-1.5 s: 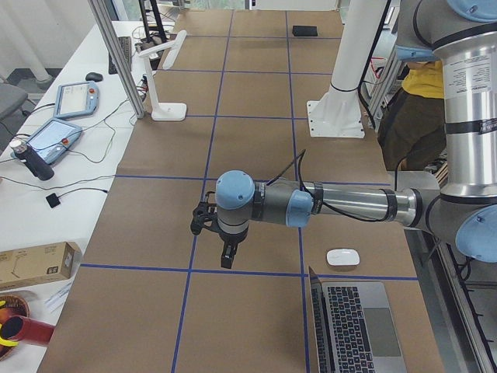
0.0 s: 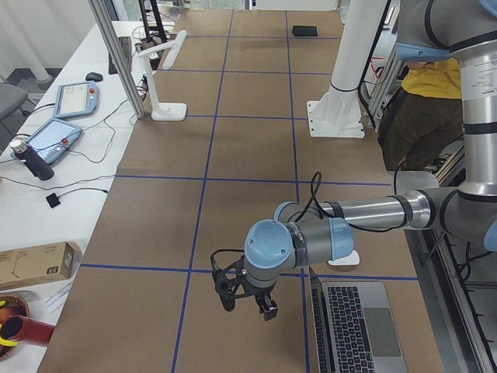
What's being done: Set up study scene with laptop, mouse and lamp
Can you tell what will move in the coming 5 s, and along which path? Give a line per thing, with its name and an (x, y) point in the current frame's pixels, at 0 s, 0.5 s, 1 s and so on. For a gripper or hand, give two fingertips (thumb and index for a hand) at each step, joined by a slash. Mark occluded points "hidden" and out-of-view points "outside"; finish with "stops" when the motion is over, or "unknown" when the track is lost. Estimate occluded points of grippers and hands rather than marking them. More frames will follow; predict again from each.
grey open laptop: (354, 326) (354, 326) (354, 326) (354, 326) (348, 327) (336, 330) (291, 323) (255, 285) (225, 236) (221, 200) (223, 166)
robot's left gripper: (262, 310)/(249, 279) (309, 330)/(279, 309) (321, 326)/(289, 320) (325, 325)/(298, 322) (315, 323)/(310, 322) (302, 319)/(299, 318) (264, 301)/(262, 301) (220, 260)/(219, 260) (199, 201)/(197, 201) (197, 139)/(196, 139) (207, 108)/(206, 108)

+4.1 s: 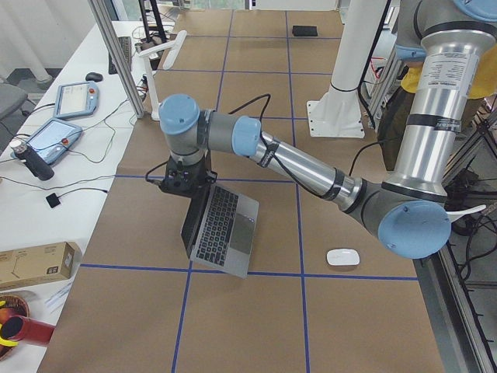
grey open laptop: (220, 228) (222, 194) (224, 160) (224, 134) (220, 131) (216, 127) stops
human hand: outside outside outside outside outside outside outside outside (458, 259)/(451, 267) (451, 240)/(444, 249) (447, 230)/(440, 239)
robot's left gripper: (197, 189)/(196, 189) (198, 130)/(197, 130) (208, 105)/(207, 105) (206, 93)/(205, 93) (202, 91)/(200, 91) (197, 96)/(196, 96) (198, 99)/(197, 99) (202, 100)/(194, 99) (217, 102)/(198, 96) (230, 110)/(212, 99) (237, 128)/(223, 114)

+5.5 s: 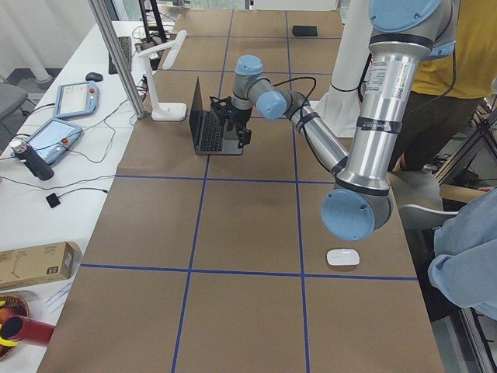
robot's left gripper: (239, 149)/(230, 133) (242, 173)/(239, 156) (230, 205)/(235, 186) (223, 239)/(230, 216) (229, 247)/(235, 223) (227, 251)/(234, 227) (224, 258)/(233, 233) stops
robot's right gripper: (252, 7)/(250, 0) (250, 6)/outside (254, 7)/(252, 1) (259, 10)/(261, 4) (261, 9)/(266, 3) (261, 4)/outside (262, 3)/outside (264, 2)/outside (267, 4)/outside (275, 9)/(286, 5) (280, 15)/(291, 10)

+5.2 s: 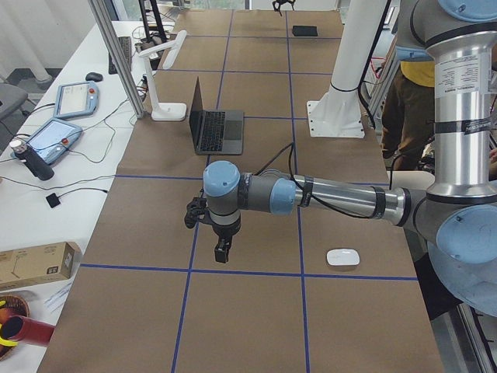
black mouse pad: (304, 31) (304, 31) (304, 31) (304, 31) (304, 31) (304, 31) (299, 32) (288, 34) (271, 40) (249, 47) (248, 58)
robot's right gripper: (283, 18)/(294, 12) (289, 24)/(299, 17) (292, 26)/(301, 19) (292, 28)/(301, 20) (292, 29)/(301, 22) (294, 29)/(299, 25) (294, 27)/(294, 27) (287, 26)/(287, 26) (266, 28)/(266, 28) (249, 38)/(249, 38) (243, 50)/(243, 50)

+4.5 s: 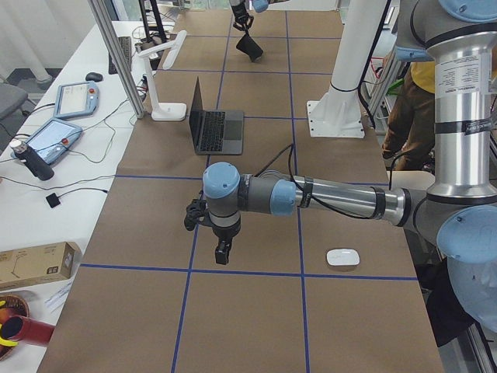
black mouse pad: (249, 47) (248, 58) (247, 68) (244, 74) (241, 75) (236, 79) (233, 83) (234, 87) (234, 91) stops
robot's left gripper: (225, 261)/(233, 235) (226, 262)/(233, 236) (226, 264)/(233, 238) (226, 264)/(233, 238) (226, 263)/(233, 237) (226, 263)/(233, 237) (226, 263)/(233, 237) (226, 264)/(233, 238) (226, 264)/(233, 238) (225, 263)/(233, 237) (220, 251)/(229, 226)
robot's right gripper: (249, 38)/(249, 38) (243, 50)/(243, 50) (244, 60)/(244, 60) (240, 63)/(241, 63) (231, 65)/(231, 65) (222, 71)/(222, 71) (222, 81)/(222, 81) (223, 88)/(223, 88) (221, 90)/(223, 90) (217, 84)/(229, 85) (219, 69)/(233, 68)

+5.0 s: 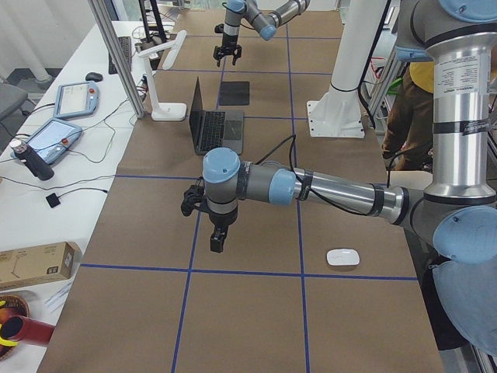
robot's left gripper: (220, 250)/(229, 225) (221, 244)/(230, 219) (240, 243)/(247, 217) (254, 247)/(259, 221) (281, 260)/(283, 234) (305, 267)/(304, 241) (311, 263)/(308, 237) (313, 255)/(308, 230) (319, 261)/(314, 237) (325, 263)/(320, 238) (331, 260)/(326, 236)
robot's right gripper: (219, 68)/(233, 66) (224, 54)/(232, 49) (233, 33)/(235, 26) (245, 25)/(245, 18) stops

